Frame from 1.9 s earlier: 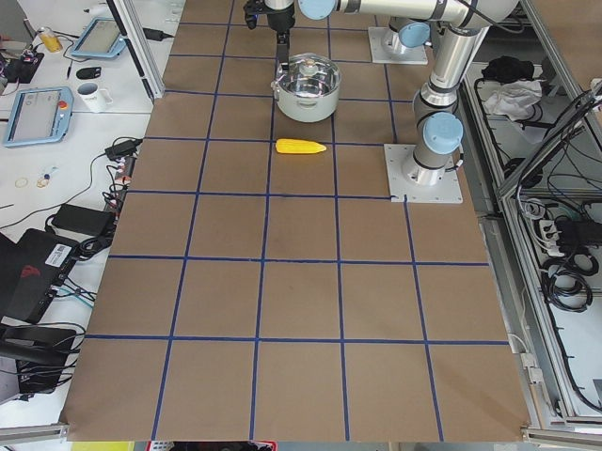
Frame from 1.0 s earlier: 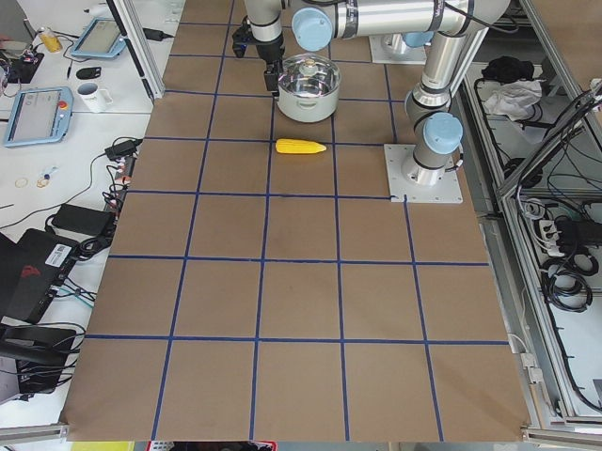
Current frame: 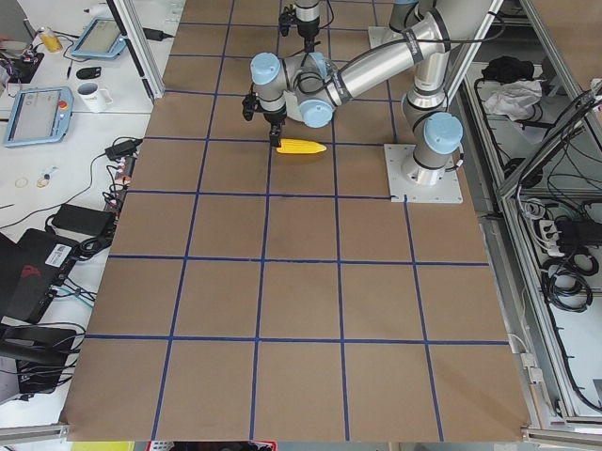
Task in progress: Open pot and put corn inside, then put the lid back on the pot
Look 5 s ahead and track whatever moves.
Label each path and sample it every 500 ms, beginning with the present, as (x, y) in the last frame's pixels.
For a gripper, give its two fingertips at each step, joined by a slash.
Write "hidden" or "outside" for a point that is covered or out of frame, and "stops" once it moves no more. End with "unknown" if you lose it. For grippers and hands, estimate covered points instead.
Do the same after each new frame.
yellow corn cob: (300, 147) (300, 147) (300, 147) (300, 147) (300, 147) (295, 123) (292, 97) (302, 71) (308, 62) (310, 70) (311, 78)
glass pot lid: (308, 74) (308, 74) (308, 74) (308, 66) (309, 51) hidden hidden hidden hidden hidden hidden
left gripper: (276, 148)/(276, 135) (283, 152)/(283, 139) (290, 156)/(290, 142) (293, 157)/(293, 143) (295, 155)/(295, 143) (291, 131)/(290, 119) (289, 104)/(288, 92) (300, 77)/(298, 67) (306, 69)/(304, 59) (310, 77)/(308, 66) (312, 84)/(310, 74)

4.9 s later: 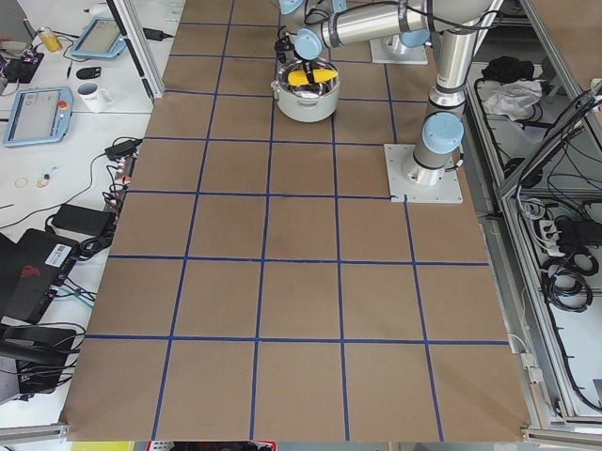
yellow corn cob: (311, 77) (310, 84) (308, 89) stops
left gripper: (312, 84)/(310, 73) (309, 88)/(308, 78) (306, 86)/(305, 76) (302, 74)/(301, 64) (291, 70)/(291, 60) (281, 66)/(281, 56) (278, 68)/(278, 57) stops

